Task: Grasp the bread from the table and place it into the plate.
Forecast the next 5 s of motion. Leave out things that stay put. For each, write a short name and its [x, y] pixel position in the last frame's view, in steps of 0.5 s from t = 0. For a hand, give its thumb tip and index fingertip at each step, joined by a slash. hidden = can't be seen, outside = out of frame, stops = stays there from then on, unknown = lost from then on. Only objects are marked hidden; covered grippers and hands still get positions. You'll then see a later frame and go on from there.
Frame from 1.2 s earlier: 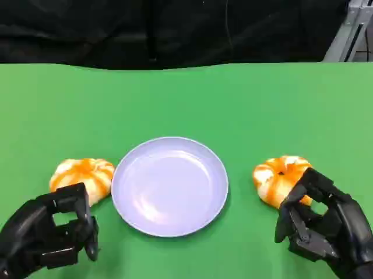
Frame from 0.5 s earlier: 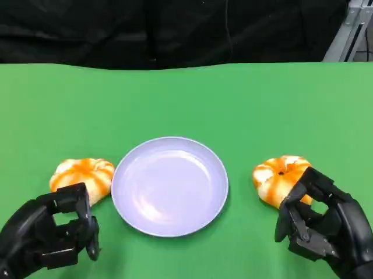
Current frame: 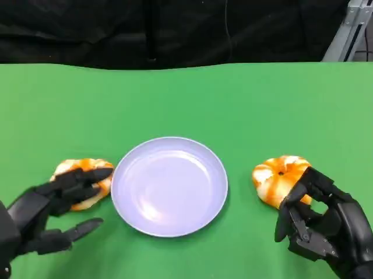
orange striped bread bun: [82, 183] [82, 183] [82, 183] [82, 183] [83, 183] [85, 182] [86, 181] [80, 169] [102, 155] [129, 157] [145, 166]
hand on the left: [101, 221]/[112, 170] [90, 217]/[106, 166] [78, 213]/[100, 161] [71, 211]/[93, 162] [72, 210]/[91, 164] [80, 208]/[94, 165] [87, 206]/[94, 168] [81, 191]/[86, 156] [100, 177]/[109, 143] [122, 179]/[136, 144] [132, 188]/[153, 151]

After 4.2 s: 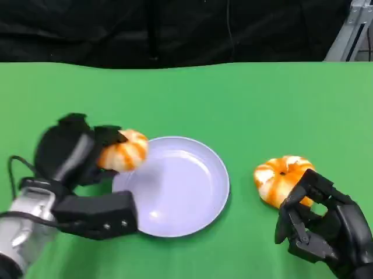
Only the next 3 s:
orange striped bread bun: [119, 151] [136, 160] [152, 169] [161, 175] stops
hand on the left: [115, 173]/[126, 139] [126, 182]/[143, 147] [136, 191]/[159, 154] [138, 192]/[169, 148] [134, 177]/[159, 139] [103, 213]/[108, 182] [83, 252]/[77, 222]

